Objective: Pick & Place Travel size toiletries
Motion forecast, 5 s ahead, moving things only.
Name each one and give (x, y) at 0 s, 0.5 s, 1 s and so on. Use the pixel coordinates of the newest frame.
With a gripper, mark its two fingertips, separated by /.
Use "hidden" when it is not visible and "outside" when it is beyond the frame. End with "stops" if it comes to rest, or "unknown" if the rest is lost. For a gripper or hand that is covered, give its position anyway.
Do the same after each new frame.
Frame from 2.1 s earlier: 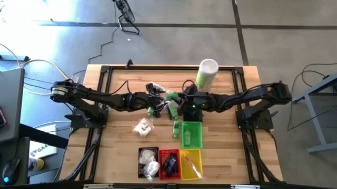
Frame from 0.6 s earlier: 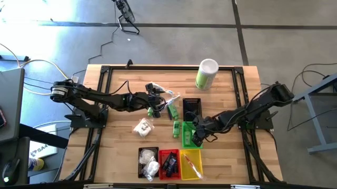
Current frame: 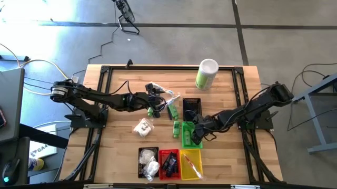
robot's left gripper: (165, 92)/(168, 102) (165, 93)/(167, 103) (164, 94)/(167, 103) (158, 100)/(162, 109) (155, 108)/(158, 116) (146, 121)/(150, 128) (134, 122)/(139, 128) (134, 124)/(140, 131) (135, 125)/(140, 132) stops
robot's right gripper: (192, 135)/(196, 131) (193, 130)/(196, 125) (188, 119)/(189, 114) (184, 113)/(186, 108) (184, 102)/(186, 97) (181, 93)/(183, 89) (179, 95)/(181, 90) (178, 97)/(179, 92) stops

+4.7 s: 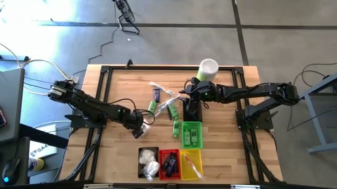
white item in clear bag: (142, 129) (142, 129) (143, 129) (146, 131) (149, 134) (151, 139) (151, 148) (151, 159) (151, 163) (150, 164) (150, 165)
robot's left gripper: (136, 126)/(139, 131) (137, 127)/(139, 130) (138, 128)/(139, 129) (140, 123)/(141, 125) (146, 127)/(146, 128) (149, 136)/(149, 138) (149, 147)/(149, 148) (148, 159)/(148, 160) (145, 160)/(146, 161) stops

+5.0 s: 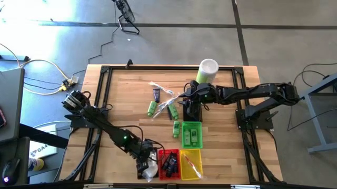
robot's left gripper: (145, 160)/(145, 161) (144, 158)/(146, 163) (147, 154)/(148, 160) (152, 139)/(153, 146) (152, 139)/(153, 145) (152, 141)/(152, 148) (158, 137)/(157, 143) (159, 127)/(158, 133) (153, 119)/(153, 124) (153, 110)/(154, 115) (153, 105)/(154, 110)
robot's right gripper: (178, 102)/(179, 97) (178, 102)/(179, 97) (178, 102)/(179, 97) (187, 102)/(188, 97) stops

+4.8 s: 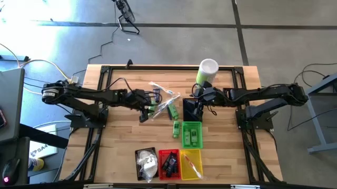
robot's left gripper: (153, 106)/(154, 111) (154, 104)/(155, 109) (151, 102)/(151, 107) (149, 102)/(149, 106) (149, 101)/(150, 106) (151, 99)/(151, 104) (153, 103)/(153, 107) (153, 106)/(154, 111) (157, 109)/(158, 113) (157, 113)/(158, 117) (158, 115)/(158, 116)
robot's right gripper: (188, 101)/(190, 96) (188, 101)/(190, 96) (187, 101)/(189, 96) (187, 101)/(188, 96) (187, 100)/(188, 96) (182, 94)/(184, 88) (184, 96)/(186, 91) stops

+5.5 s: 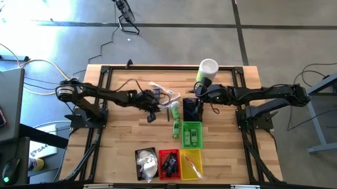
toothbrush in clear wrapper: (166, 107) (167, 88) (170, 93) (168, 94) (167, 95) (167, 96) (170, 101) (178, 112) (186, 123) (189, 137) (190, 151)
robot's left gripper: (160, 110)/(160, 110) (163, 90)/(163, 91) (166, 95)/(166, 96) (168, 98)/(167, 99) (168, 98)/(167, 99) (167, 99)/(167, 100) (167, 98)/(167, 101) (162, 96)/(162, 101) (161, 95)/(160, 101) (159, 97)/(159, 103) (159, 98)/(158, 103)
robot's right gripper: (187, 97)/(189, 92) (195, 96)/(196, 91) (178, 96)/(180, 91) (170, 97)/(171, 92) (171, 94)/(171, 92) (171, 95)/(171, 95) (171, 95)/(171, 95) (178, 95)/(178, 95) (186, 115)/(186, 115) (193, 134)/(193, 134) (194, 148)/(194, 148)

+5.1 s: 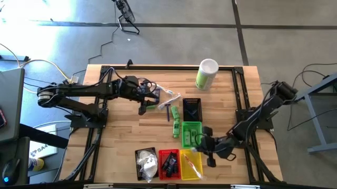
toothbrush in clear wrapper: (191, 154) (189, 159) (187, 164) (186, 166) stops
robot's left gripper: (158, 98)/(158, 103) (158, 98)/(158, 103) (158, 98)/(158, 103) (158, 98)/(158, 103) (158, 98)/(158, 103) (158, 98)/(158, 103) (156, 100)/(156, 105) (149, 98)/(149, 103) (150, 100)/(150, 104) (157, 102)/(158, 106) (162, 103)/(163, 107)
robot's right gripper: (194, 150)/(194, 150) (194, 155)/(194, 155) (195, 162)/(194, 156) (196, 167)/(193, 158) (193, 156)/(191, 151) (185, 140)/(184, 139) (180, 124)/(180, 123) (178, 115)/(178, 115) (179, 115)/(179, 114) stops

